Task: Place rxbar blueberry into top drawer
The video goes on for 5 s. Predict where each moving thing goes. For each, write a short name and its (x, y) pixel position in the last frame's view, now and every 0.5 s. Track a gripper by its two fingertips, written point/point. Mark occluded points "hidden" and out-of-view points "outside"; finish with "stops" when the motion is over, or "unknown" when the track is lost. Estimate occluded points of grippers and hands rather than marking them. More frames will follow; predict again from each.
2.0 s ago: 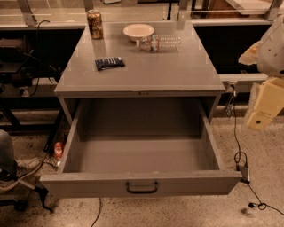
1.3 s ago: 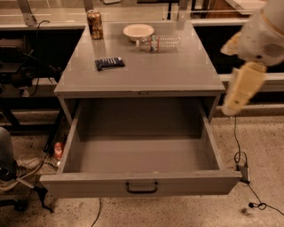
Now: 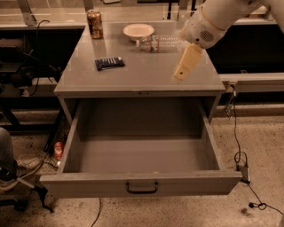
robot gripper with yellow fingers: (176, 81)/(179, 35) (142, 70)/(152, 29) (127, 70)/(134, 29) (120, 72)/(124, 32) (118, 73)/(124, 34) (115, 75)/(123, 36) (110, 76)/(118, 38) (108, 76)/(117, 39) (106, 77)/(116, 41) (106, 78)/(114, 47) (106, 75)/(111, 58)

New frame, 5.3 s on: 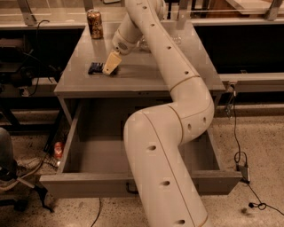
dark blue rxbar blueberry bar: (103, 69) (107, 60) (110, 50) (113, 38) (116, 26) (120, 27) (124, 58) (124, 84) (129, 99) (136, 108) (142, 117)
robot gripper with yellow fingers: (106, 73)/(109, 65) (109, 64)/(112, 56) (112, 55)/(115, 47) (115, 43)/(117, 35) (117, 32)/(120, 24) (120, 34)/(123, 25) (125, 64)/(127, 55) (126, 91)/(128, 82) (130, 105)/(131, 97) (136, 114)/(136, 106) (141, 123)/(142, 115)

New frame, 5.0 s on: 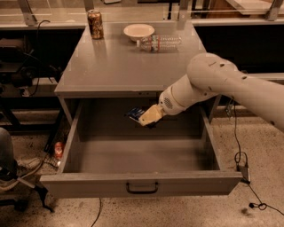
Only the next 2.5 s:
dark blue rxbar blueberry bar: (142, 117) (146, 122) (149, 126) (152, 134) (152, 139) (152, 139)
robot gripper with yellow fingers: (141, 123)/(142, 115) (144, 127)/(145, 119) (147, 131)/(148, 123) (146, 135)/(148, 125) (146, 139)/(151, 119) (149, 141)/(156, 115)

